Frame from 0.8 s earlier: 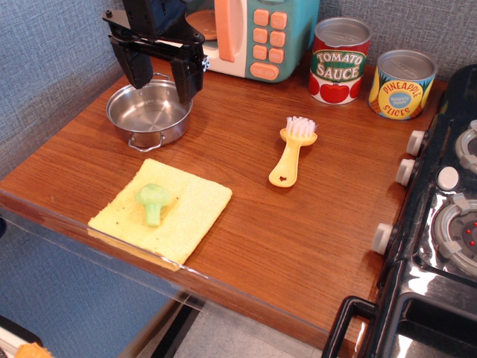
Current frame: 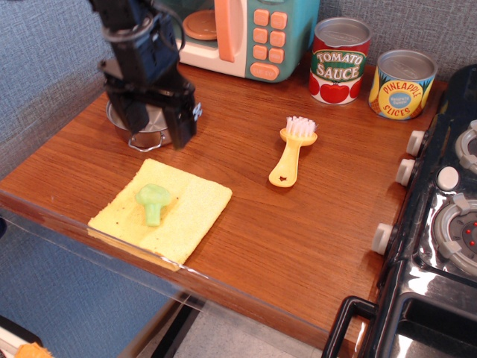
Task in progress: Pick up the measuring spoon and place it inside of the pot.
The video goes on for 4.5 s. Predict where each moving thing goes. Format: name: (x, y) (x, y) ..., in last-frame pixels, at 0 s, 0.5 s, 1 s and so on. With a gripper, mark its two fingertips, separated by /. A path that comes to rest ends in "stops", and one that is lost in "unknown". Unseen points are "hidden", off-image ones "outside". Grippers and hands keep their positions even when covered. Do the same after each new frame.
green toy broccoli: (154, 202) (153, 202) (152, 203) (152, 202) (151, 198) (155, 170) (151, 87) (144, 96) (146, 104) (148, 112)
black robot gripper: (137, 131)/(182, 145) (129, 157)/(176, 174) (122, 184)/(170, 202) (117, 205)/(164, 224) (124, 203)/(161, 217) (133, 178)/(162, 187) (130, 97)/(159, 101) (126, 100)/(156, 105) (135, 90)/(178, 100) (150, 93)/(198, 107)

